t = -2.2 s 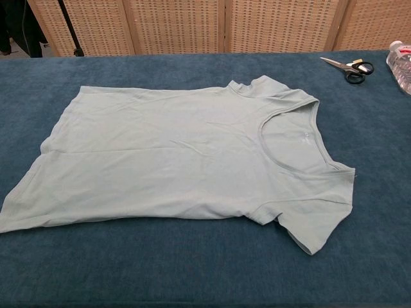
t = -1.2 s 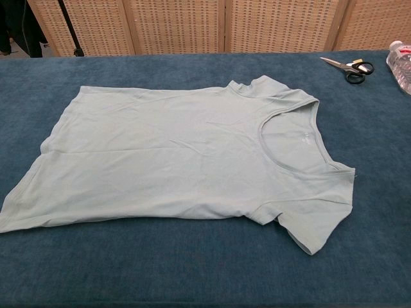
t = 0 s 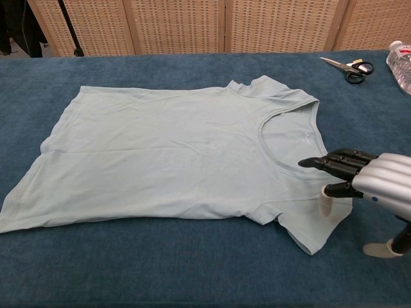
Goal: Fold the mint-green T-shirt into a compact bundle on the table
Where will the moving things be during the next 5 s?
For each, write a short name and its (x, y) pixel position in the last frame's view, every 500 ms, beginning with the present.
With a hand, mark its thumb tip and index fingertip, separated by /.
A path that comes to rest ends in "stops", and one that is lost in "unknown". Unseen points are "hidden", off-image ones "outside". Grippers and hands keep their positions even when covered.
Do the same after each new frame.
left robot hand: outside outside outside outside outside outside (0, 221)/(3, 190) (1, 228)/(7, 197) (4, 231)/(9, 202) (7, 233)/(10, 209) (6, 226)/(8, 212)
right robot hand: (364, 249)/(324, 215) (343, 248)/(309, 217) (327, 228)/(308, 219) (318, 213)/(308, 215) (318, 210)/(309, 213) (323, 215)/(314, 215) (327, 216)/(319, 216) (329, 213)/(321, 212) (330, 211)/(322, 210) (331, 208)/(323, 207) (332, 206)/(323, 206)

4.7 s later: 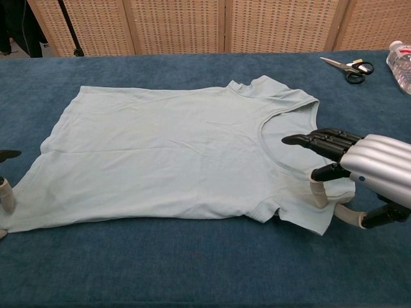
mint-green T-shirt: (186, 157) (186, 157) (186, 157) (186, 160) (184, 173) (182, 191) (181, 205) (184, 201) (186, 170) (184, 157) (183, 154)
left robot hand: (6, 232)/(10, 212) (6, 222)/(7, 212) (5, 216)/(6, 211) (2, 217)/(4, 212) (1, 236)/(1, 231) outside outside (0, 200)/(0, 195) outside (24, 112)/(24, 107) (36, 112)/(36, 107)
right robot hand: (331, 207)/(323, 207) (332, 206)/(323, 205) (331, 207)/(322, 206) (329, 220)/(320, 218) (332, 256)/(322, 257) (341, 295)/(329, 297) (351, 294)/(338, 295) (348, 227)/(335, 227) (348, 143)/(337, 142) (331, 122)/(323, 119) (307, 114)/(301, 113)

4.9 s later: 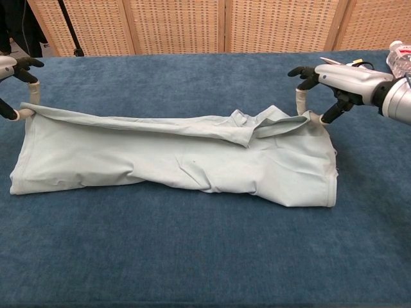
mint-green T-shirt: (183, 155) (184, 148) stops
left robot hand: (35, 112)/(35, 107) (42, 114)/(42, 109) (47, 115)/(58, 94) (49, 112)/(61, 83) (41, 109)/(56, 76) (41, 110)/(58, 77) (51, 116)/(67, 82) (60, 118)/(72, 92) (70, 123)/(81, 102) (74, 124)/(80, 111) (70, 122)/(72, 112)
right robot hand: (308, 116)/(302, 115) (304, 107)/(299, 104) (307, 108)/(304, 103) (314, 111)/(300, 100) (335, 103)/(319, 58) (384, 97)/(370, 35) outside outside outside outside outside

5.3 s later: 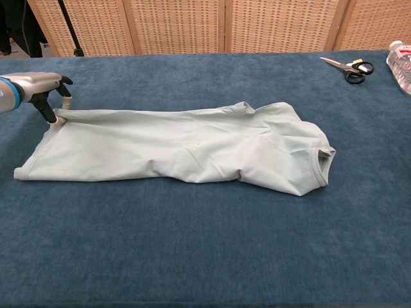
mint-green T-shirt: (180, 145) (128, 135) (87, 127) (86, 124) (100, 121) (112, 122) (123, 124) (131, 127) (136, 128) stops
left robot hand: (66, 120)/(66, 111) (17, 103)/(18, 94) outside (0, 67)/(1, 59) (42, 57)/(45, 46) (99, 58)/(101, 47) (139, 70)/(142, 59) (165, 87)/(169, 77) (181, 105)/(191, 83) (184, 116)/(206, 68) (150, 97)/(172, 47)

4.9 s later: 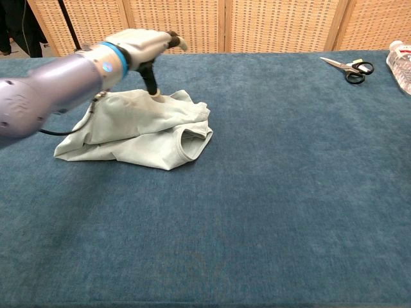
left robot hand: (163, 101)/(186, 51) (98, 81)/(116, 31) (94, 102)/(112, 72) (110, 108)/(135, 81) (121, 108)/(140, 93) (124, 105)/(136, 97) (127, 97)/(137, 92) (134, 90)/(145, 87) (141, 109)/(165, 103) (147, 132)/(204, 117) (142, 120)/(198, 78)

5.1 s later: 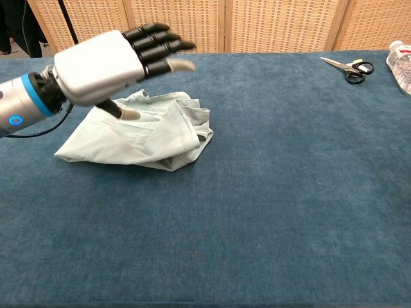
left robot hand: (140, 116)/(195, 68) (138, 111)/(153, 90) (140, 121)/(153, 106) (141, 121)/(150, 110) (139, 113)/(143, 106) (122, 102)/(124, 98) (118, 112)/(143, 69) (133, 98)/(153, 45) (159, 128)/(191, 73) (169, 150)/(205, 97) (180, 157)/(217, 105)

